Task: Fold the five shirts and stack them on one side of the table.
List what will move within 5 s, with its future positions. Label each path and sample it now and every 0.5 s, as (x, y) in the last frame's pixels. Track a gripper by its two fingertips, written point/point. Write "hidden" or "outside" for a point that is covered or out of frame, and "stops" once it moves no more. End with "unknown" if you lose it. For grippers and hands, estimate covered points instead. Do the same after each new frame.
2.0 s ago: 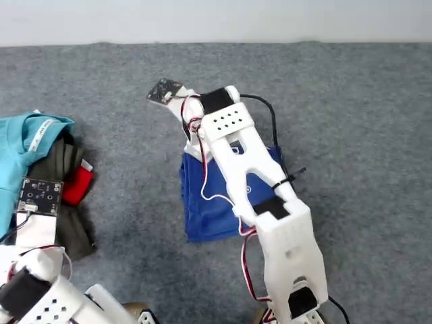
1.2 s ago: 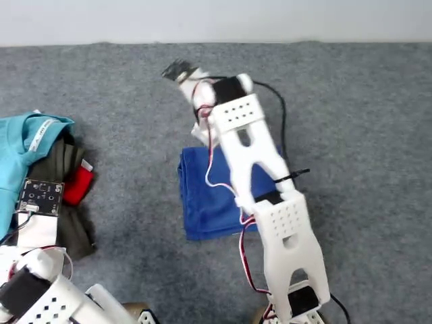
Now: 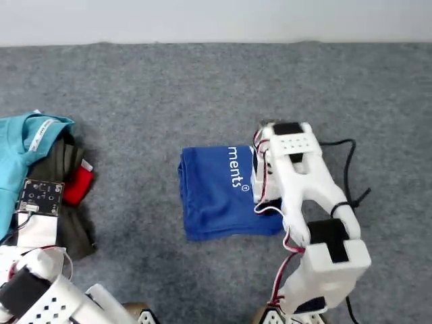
folded royal blue shirt: (233, 192) (233, 192) (232, 190) (232, 190) (252, 190) (271, 180) (290, 170) (290, 170) (290, 170) (290, 170) (294, 171)
right gripper: (269, 213)/(289, 207) (265, 200)/(294, 194) (257, 201)/(296, 193) (252, 200)/(277, 190) (285, 193)/(297, 186) (303, 169)/(315, 162) (321, 145)/(333, 138) (305, 151)/(327, 151) (290, 157)/(320, 164) (286, 160)/(316, 168) (298, 163)/(310, 166)

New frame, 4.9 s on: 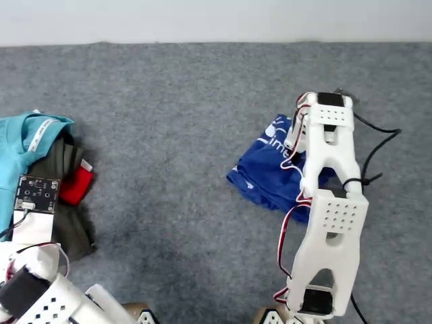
folded royal blue shirt: (291, 169) (304, 178) (368, 193) (408, 202) (410, 202) (410, 202) (410, 202) (412, 203) stops
right gripper: (296, 161)/(309, 164) (309, 170)/(316, 173) (376, 187)/(383, 191) (415, 195)/(423, 199) (403, 195)/(416, 201) (369, 214)/(390, 218) (391, 215)/(408, 220) (420, 213)/(430, 218) outside outside outside

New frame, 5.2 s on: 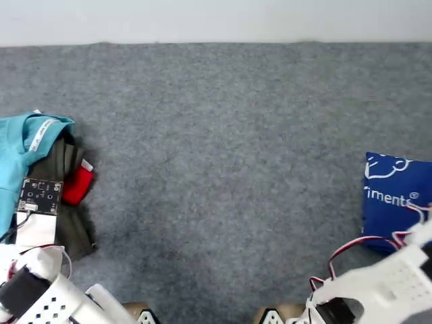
left gripper: (32, 238)/(42, 239) (32, 238)/(42, 239) (32, 238)/(42, 239) (32, 238)/(42, 239) (32, 238)/(42, 239) (32, 238)/(42, 239) (32, 238)/(42, 239) (32, 239)/(42, 240) (8, 216)/(24, 219) (1, 187)/(26, 197) (0, 175)/(24, 183)
right gripper: outside outside outside outside (409, 201)/(417, 204) (393, 204)/(401, 206) (377, 207)/(385, 209) (385, 209)/(393, 211) (348, 239)/(356, 241) (344, 236)/(352, 238) (338, 233)/(347, 235)

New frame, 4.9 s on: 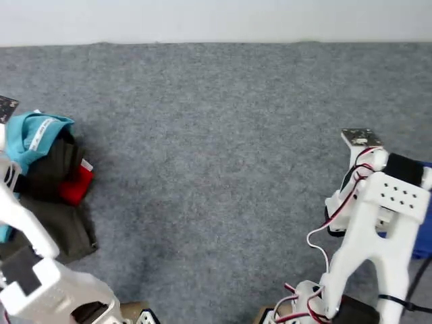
turquoise shirt: (13, 164) (9, 154) (13, 157) (15, 155) (16, 153) (32, 146) (65, 141) (81, 151) stops
dark olive shirt: (30, 202) (26, 193) (28, 196) stops
left gripper: (0, 177)/(28, 186) (1, 167)/(8, 170) (9, 172)/(15, 174) (12, 166)/(17, 168) (15, 159)/(20, 161) (61, 147)/(66, 149) (164, 144)/(173, 153) (168, 152)/(186, 167) (46, 132)/(67, 138) (0, 174)/(5, 178) outside
right gripper: (339, 233)/(347, 235) (337, 232)/(345, 234) (337, 232)/(345, 234) (337, 232)/(345, 234) (337, 232)/(345, 234) (337, 232)/(345, 234) (335, 237)/(343, 239) (312, 238)/(320, 238) (263, 226)/(273, 221) (175, 204)/(188, 192) (131, 201)/(147, 181)

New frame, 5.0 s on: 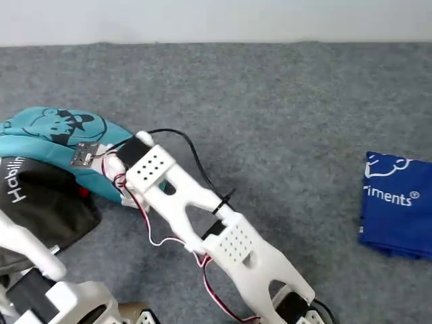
turquoise shirt: (81, 151) (86, 144) (91, 137) (125, 134) (191, 146) (213, 156) (210, 156) (210, 153) (210, 151) (205, 157) (194, 176)
left gripper: outside outside outside (1, 171)/(10, 176) (43, 165)/(62, 177) (123, 178)/(140, 195) (153, 184)/(166, 199) (148, 169)/(157, 180) (143, 154)/(149, 160) (132, 150)/(136, 154) (111, 164)/(115, 167)
right gripper: (131, 201)/(147, 181) (152, 171)/(164, 156) (174, 140)/(180, 132) (223, 119)/(226, 115) (293, 128)/(296, 124) (305, 145)/(308, 141) (304, 148)/(307, 144) (310, 144)/(313, 140) (316, 140)/(319, 136) (314, 142)/(318, 138) (302, 156)/(305, 152)

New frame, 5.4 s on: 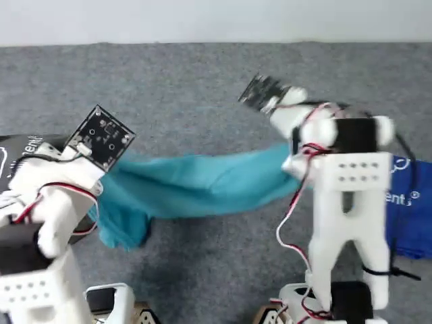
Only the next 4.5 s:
turquoise shirt: (186, 190) (191, 206) (193, 212) stops
left gripper: (95, 174)/(99, 178) (102, 185)/(106, 189) (105, 191)/(109, 195) (106, 192)/(110, 196) stops
right gripper: (292, 167)/(295, 163) (261, 193)/(273, 185) (247, 190)/(263, 181) (246, 201)/(263, 192) (230, 216)/(247, 205) (207, 194)/(224, 183) (220, 202)/(237, 191) (240, 226)/(258, 215) (226, 221)/(243, 210) (223, 215)/(233, 207)

